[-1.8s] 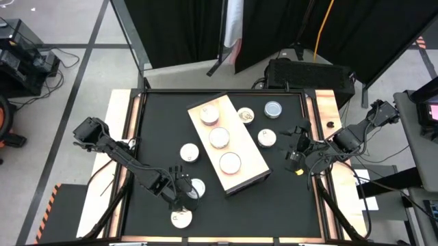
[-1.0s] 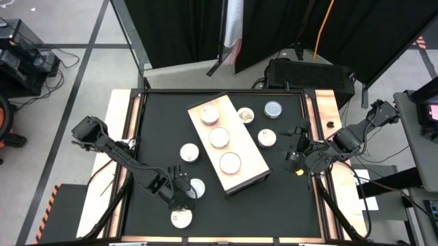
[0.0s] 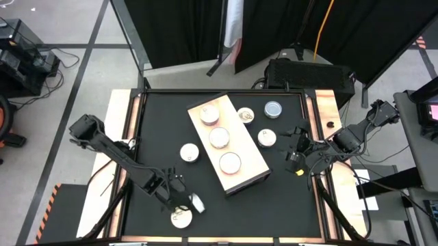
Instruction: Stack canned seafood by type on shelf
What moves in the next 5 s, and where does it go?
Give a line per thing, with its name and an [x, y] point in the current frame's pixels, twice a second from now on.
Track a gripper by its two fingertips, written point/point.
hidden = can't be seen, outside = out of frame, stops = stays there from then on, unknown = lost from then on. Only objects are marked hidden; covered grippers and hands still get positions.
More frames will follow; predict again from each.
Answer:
silver can with green label: [196, 202] [195, 201] [194, 199] [193, 198] [193, 198] [194, 200] [194, 200] [194, 200] [194, 200] [202, 192] [216, 131]
left gripper: [192, 197]/[188, 201] [193, 195]/[185, 204] [194, 193]/[183, 207] [195, 191]/[181, 207] [196, 191]/[182, 207] [198, 191]/[184, 207] [198, 192]/[185, 207] [198, 193]/[188, 206] [198, 193]/[188, 206] [204, 184]/[194, 198] [211, 124]/[211, 134]

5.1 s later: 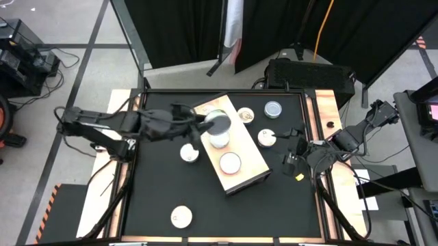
silver can with green label: [218, 122] [223, 129] [224, 132] [222, 134] stops
left gripper: [211, 115]/[213, 125] [218, 121]/[221, 128] [219, 124]/[223, 131] [218, 126]/[221, 136] [218, 126]/[218, 138] [218, 125]/[217, 140] [218, 124]/[215, 143] [205, 126]/[208, 140] [194, 131]/[202, 144] [187, 136]/[197, 153] [184, 128]/[196, 150]
right gripper: [271, 135]/[274, 153] [278, 136]/[281, 153] [280, 135]/[279, 151] [280, 136]/[279, 151] [280, 136]/[279, 151] [280, 136]/[279, 151] [280, 136]/[279, 151] [280, 135]/[280, 151] [282, 131]/[281, 147] [283, 126]/[280, 140] [276, 132]/[275, 141]

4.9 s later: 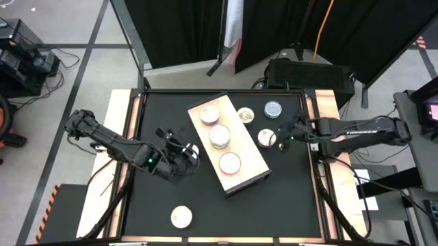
pull-tab can with blue label: [267, 138] [267, 138] [267, 138] [268, 138] [273, 141] [277, 142] [277, 142] [278, 142] hidden hidden [282, 143]
right gripper: [276, 131]/[275, 141] [273, 135]/[273, 139] [272, 136]/[272, 139] [272, 136]/[272, 140] [273, 137]/[273, 141] [276, 137]/[276, 141] [280, 134]/[280, 141] [280, 133]/[281, 147] [279, 134]/[282, 151] stops

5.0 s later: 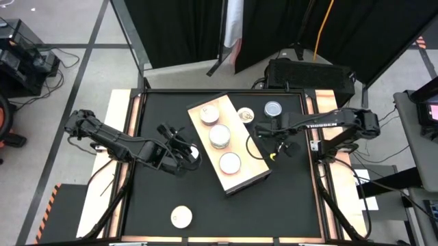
pull-tab can with blue label: [282, 143] [282, 143] [282, 143] [283, 143] [282, 135] [267, 116] [246, 94] [234, 84] [231, 84] [228, 86] [223, 88]
left gripper: [185, 127]/[195, 150] [185, 127]/[195, 150] [185, 127]/[195, 150] [185, 127]/[195, 150] [185, 127]/[195, 150] [181, 124]/[192, 145] [180, 114]/[192, 130] [192, 113]/[199, 122] [204, 115]/[208, 120] [212, 98]/[215, 105] [219, 91]/[223, 96]
right gripper: [280, 133]/[283, 152] [281, 133]/[283, 152] [281, 135]/[283, 152] [282, 135]/[284, 151] [280, 128]/[283, 144] [267, 107]/[269, 122] [250, 83]/[246, 98] [241, 74]/[234, 88] [240, 73]/[234, 87] [237, 75]/[231, 88] [232, 78]/[225, 92]

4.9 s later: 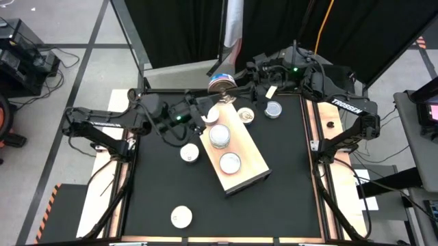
pull-tab can with blue label: [222, 88] [223, 89] [224, 90] [220, 95] [214, 102] [207, 109] stops
left gripper: [219, 92]/[223, 96] [219, 91]/[223, 95] [219, 91]/[223, 95] [216, 94]/[220, 99] [210, 98]/[214, 104] [205, 103]/[209, 109] [207, 102]/[210, 111] [210, 101]/[211, 112] [210, 101]/[211, 113] [210, 102]/[210, 114] [211, 101]/[208, 116]
right gripper: [232, 79]/[225, 92] [232, 78]/[226, 92] [239, 73]/[237, 88] [246, 79]/[248, 95] [252, 94]/[254, 110] [257, 108]/[261, 125] [257, 110]/[261, 126] stops

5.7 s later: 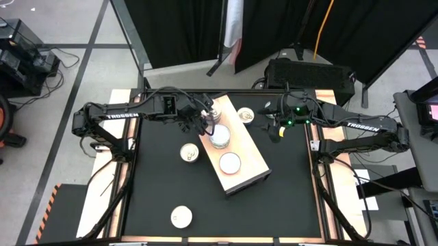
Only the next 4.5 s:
left gripper: [213, 100]/[206, 118] [203, 108]/[199, 127] [193, 137]/[189, 154] [188, 148]/[185, 162] [180, 148]/[179, 163] [182, 147]/[180, 163] [185, 146]/[181, 163] [187, 146]/[183, 163] [191, 146]/[185, 162] [193, 146]/[187, 162]
right gripper: [256, 112]/[261, 128] [258, 112]/[262, 128] [261, 111]/[264, 127] [266, 109]/[265, 122] stops

